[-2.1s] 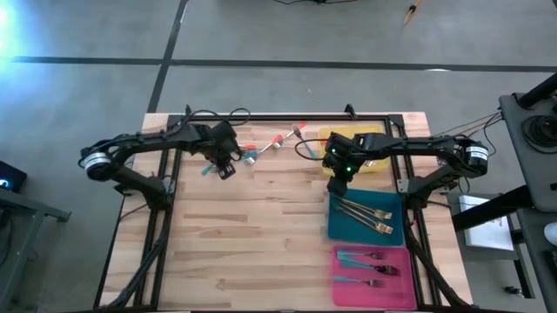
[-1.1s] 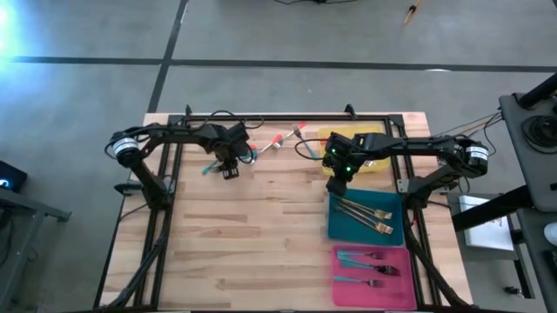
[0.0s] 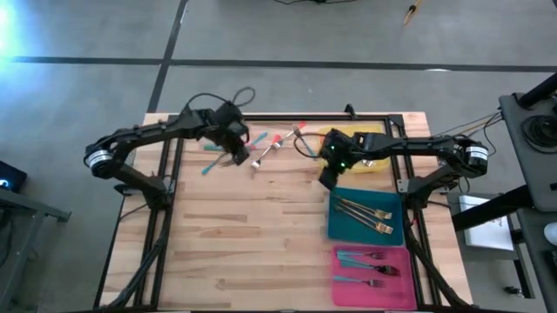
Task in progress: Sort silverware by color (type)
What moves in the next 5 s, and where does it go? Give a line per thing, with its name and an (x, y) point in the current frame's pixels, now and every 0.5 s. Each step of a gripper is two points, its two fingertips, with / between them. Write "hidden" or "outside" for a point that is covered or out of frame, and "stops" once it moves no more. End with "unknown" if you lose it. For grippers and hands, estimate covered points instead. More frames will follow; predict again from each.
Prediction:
teal-handled fork: (247, 149) (262, 116) (275, 120) (284, 123) (285, 123) (285, 123) (312, 161) (339, 200) (362, 239) (372, 276) (364, 283)
robot's left gripper: (246, 152)/(246, 152) (263, 118)/(263, 118) (276, 122)/(276, 122) (284, 124)/(284, 124) (285, 125)/(285, 125) (284, 124)/(285, 124) (280, 127)/(283, 130) (261, 137)/(263, 141) (255, 142)/(256, 146) (254, 146)/(254, 150) (253, 148)/(254, 152)
robot's right gripper: (320, 177)/(322, 174) (293, 113)/(296, 112) (296, 106)/(300, 107) (290, 104)/(295, 104) (285, 100)/(290, 100) (286, 100)/(287, 100) (294, 115)/(294, 115) (323, 168)/(323, 168) (353, 237)/(353, 236) (344, 265)/(344, 265) (346, 268)/(348, 264)

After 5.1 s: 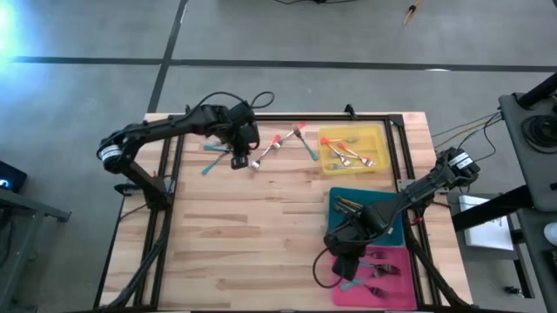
teal-handled fork: (226, 150) (226, 150) (226, 150) (226, 150) (226, 150) (226, 150) (225, 150) (230, 147) (247, 138) (264, 129) (268, 132)
robot's left gripper: (250, 149)/(251, 153) (227, 159)/(227, 162) (240, 146)/(240, 150) (233, 144)/(233, 148) (233, 149)/(233, 152) (232, 152)/(232, 155) (233, 152)/(233, 153) (236, 142)/(236, 142) (257, 125)/(257, 125) (269, 125)/(269, 125) (274, 129)/(274, 129)
robot's right gripper: (347, 268)/(349, 263) (348, 257)/(349, 252) (346, 216)/(347, 211) (345, 200)/(347, 196) (345, 197)/(346, 193) (344, 195)/(346, 191) (344, 194)/(346, 190) (341, 175)/(344, 171) (307, 135)/(312, 133) (286, 123)/(293, 123) (278, 120)/(285, 121)

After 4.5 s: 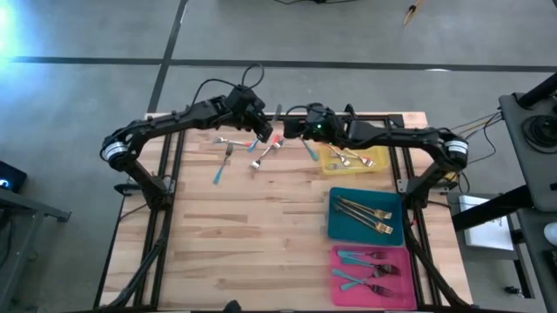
teal-handled fork: (265, 129) (268, 132) (270, 135) (272, 138) (273, 139) (272, 139) (273, 140) (292, 155) (320, 180) (335, 215) (351, 251)
robot's left gripper: (270, 125)/(270, 125) (274, 129)/(274, 129) (275, 129)/(275, 129) (277, 131)/(277, 131) (276, 130)/(276, 130) (277, 132)/(277, 132) (279, 134)/(279, 134) (277, 134)/(277, 134) (252, 151)/(252, 151) (249, 156)/(249, 156) (251, 168)/(251, 168)
robot's right gripper: (285, 123)/(292, 123) (278, 120)/(285, 121) (278, 117)/(281, 117) (279, 117)/(281, 117) (280, 119)/(281, 119) (282, 121)/(283, 121) (282, 121)/(283, 121) (288, 124)/(288, 124) (313, 161)/(313, 161) (341, 235)/(341, 235) (352, 265)/(352, 264)

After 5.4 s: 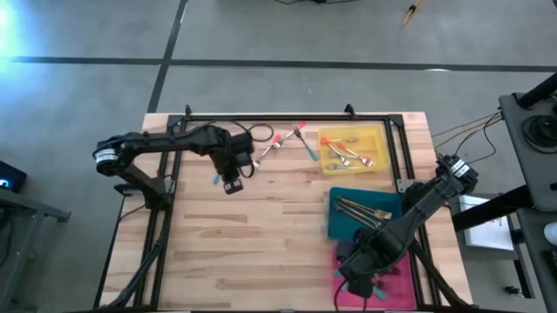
teal-handled fork: (224, 163) (224, 163) (224, 163) (224, 163) (224, 163) (238, 152) (254, 143) (267, 137) (281, 132) (285, 135) (287, 138)
robot's left gripper: (236, 179)/(236, 179) (227, 167)/(227, 167) (221, 160)/(222, 161) (223, 157)/(228, 162) (225, 165)/(226, 165) (235, 158)/(235, 158) (276, 125)/(276, 125) (289, 126)/(289, 126) (285, 126)/(285, 126) (287, 132)/(287, 132) (290, 134)/(290, 134)
robot's right gripper: (358, 274)/(359, 267) (349, 251)/(352, 246) (338, 227)/(341, 222) (333, 212)/(336, 207) (330, 199)/(332, 195) (343, 185)/(345, 181) (341, 144)/(344, 141) (310, 122)/(316, 118) (294, 121)/(300, 118) (292, 115)/(298, 113) (290, 116)/(295, 114)

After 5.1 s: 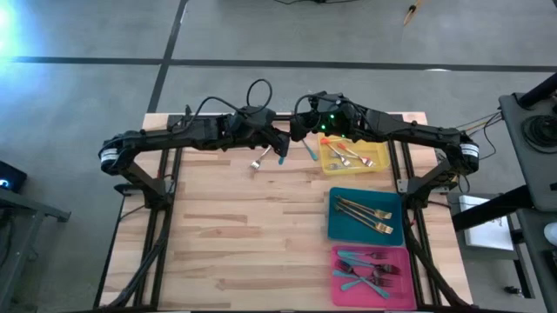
teal-handled fork: (287, 138) (287, 138) (295, 142) (333, 181) (382, 223) (386, 248) (368, 261) (363, 269) (358, 277) stops
robot's left gripper: (290, 135)/(290, 135) (292, 134)/(292, 134) (291, 133)/(292, 134) (281, 137)/(285, 141) (278, 139)/(282, 144) (277, 141)/(281, 145) (272, 144)/(276, 148) (253, 157)/(257, 161) (261, 149)/(264, 153) (261, 151)/(265, 155) (260, 159)/(261, 159)
robot's right gripper: (291, 116)/(294, 114) (293, 114)/(293, 114) (294, 115)/(295, 115) (320, 165)/(320, 165) (363, 208)/(363, 208) (372, 253)/(372, 253) (353, 254)/(353, 254) (356, 254)/(354, 248) (352, 246)/(351, 242) stops

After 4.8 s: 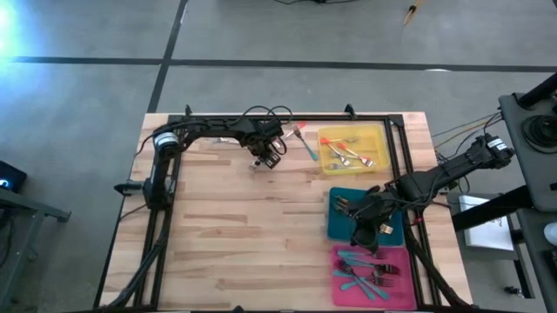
red-handled fork: (266, 151) (263, 157) (267, 149) (287, 148) (295, 143) (301, 136) (307, 137) (326, 146) (346, 156) (350, 158) (350, 159)
robot's left gripper: (261, 156)/(264, 159) (262, 159)/(262, 159) (263, 151)/(263, 151) (288, 151)/(288, 151) (294, 148)/(294, 148) (301, 139)/(301, 139) (305, 133)/(305, 133) (306, 131)/(306, 131) (303, 132)/(303, 132) (291, 141)/(291, 141) (262, 142)/(262, 142)
robot's right gripper: (351, 246)/(352, 243) (355, 243)/(355, 240) (347, 218)/(349, 216) (332, 151)/(335, 151) (319, 132)/(325, 134) (309, 117)/(315, 118) (308, 111)/(312, 111) (311, 114)/(311, 114) (343, 119)/(343, 119) (348, 128)/(348, 128) (326, 135)/(330, 133)

